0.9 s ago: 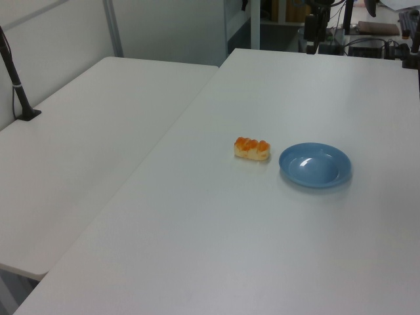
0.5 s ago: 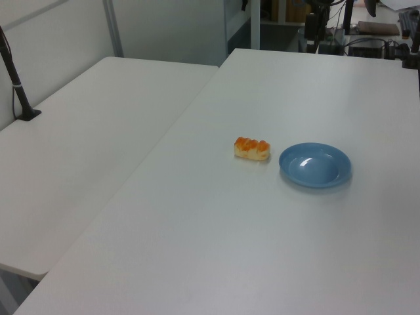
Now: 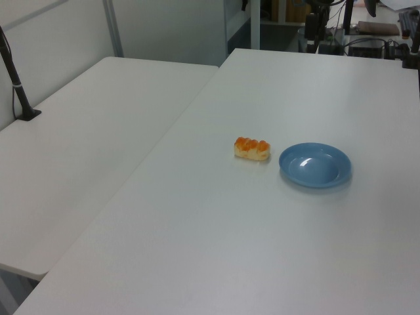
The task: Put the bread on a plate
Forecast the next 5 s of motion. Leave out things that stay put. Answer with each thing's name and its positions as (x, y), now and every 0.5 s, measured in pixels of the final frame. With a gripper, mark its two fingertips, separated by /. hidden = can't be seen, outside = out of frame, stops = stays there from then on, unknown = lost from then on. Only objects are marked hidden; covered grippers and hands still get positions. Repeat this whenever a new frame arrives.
golden bread roll: (252, 149) (252, 149) (252, 149) (252, 149) (252, 149) (252, 149) (250, 140) (277, 127) (303, 140) (310, 156) (310, 159)
gripper: (320, 41)/(311, 53) (311, 52)/(303, 64) (281, 85)/(273, 98) (263, 117)/(254, 131) (258, 136)/(249, 150) (254, 145)/(247, 155) (251, 137)/(246, 145) (276, 124)/(272, 132) (302, 138)/(299, 147) (309, 154)/(305, 163) (312, 152)/(306, 166)

